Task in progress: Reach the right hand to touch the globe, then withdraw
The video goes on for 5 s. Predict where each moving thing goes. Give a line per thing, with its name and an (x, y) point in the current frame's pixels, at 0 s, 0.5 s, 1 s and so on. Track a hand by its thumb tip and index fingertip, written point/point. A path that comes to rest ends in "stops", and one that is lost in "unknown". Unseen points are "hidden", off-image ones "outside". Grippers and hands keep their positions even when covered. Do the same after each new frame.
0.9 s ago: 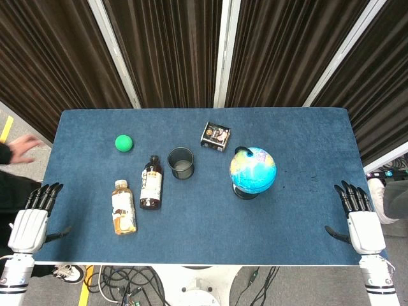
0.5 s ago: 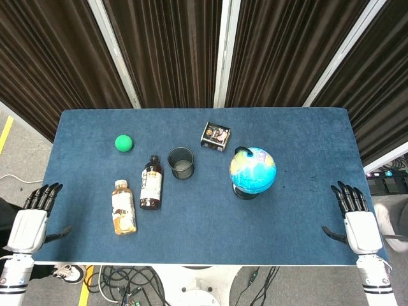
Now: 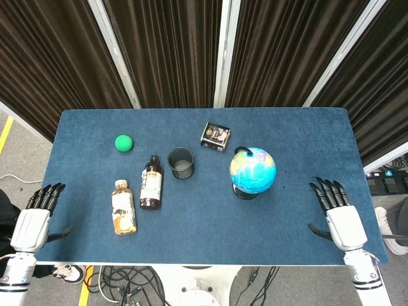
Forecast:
right robot hand: (309, 224)/(310, 184) (278, 222)/(269, 184) (272, 216)/(260, 179) (284, 208)/(276, 168) (281, 215)/(272, 177) (268, 223)/(254, 187) (275, 215)/(263, 178) (287, 203)/(281, 163) (278, 215)/(269, 177) (269, 224)/(255, 189) (275, 221)/(263, 184)

